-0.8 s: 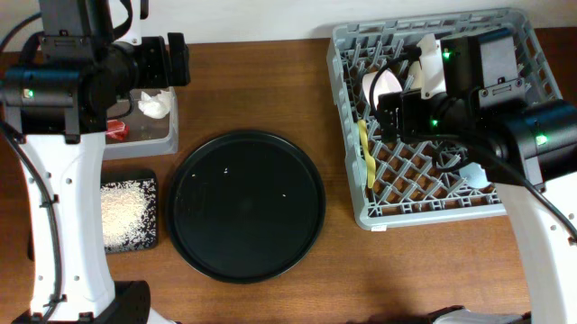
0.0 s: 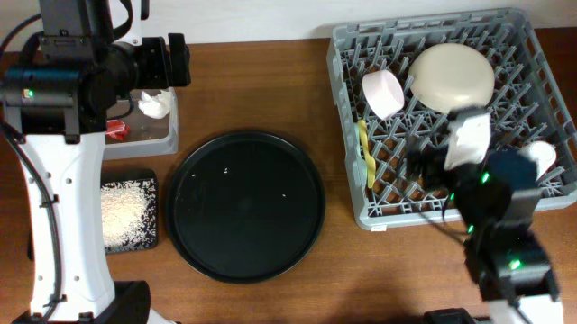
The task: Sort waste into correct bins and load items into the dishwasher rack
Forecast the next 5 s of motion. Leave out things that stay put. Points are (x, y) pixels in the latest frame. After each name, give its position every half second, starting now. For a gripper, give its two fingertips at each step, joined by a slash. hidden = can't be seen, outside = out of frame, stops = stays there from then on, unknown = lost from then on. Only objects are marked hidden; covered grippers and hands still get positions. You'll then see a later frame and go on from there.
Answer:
robot's left gripper: (130, 54)/(189, 52) (130, 55)/(189, 53) (133, 73)/(190, 70) (133, 76)/(191, 73) (137, 56)/(198, 59) (107, 138)/(167, 135) (116, 195)/(173, 189) (136, 210)/(187, 205) stops
robot's right gripper: (406, 139)/(459, 126) (393, 205)/(441, 193) stops

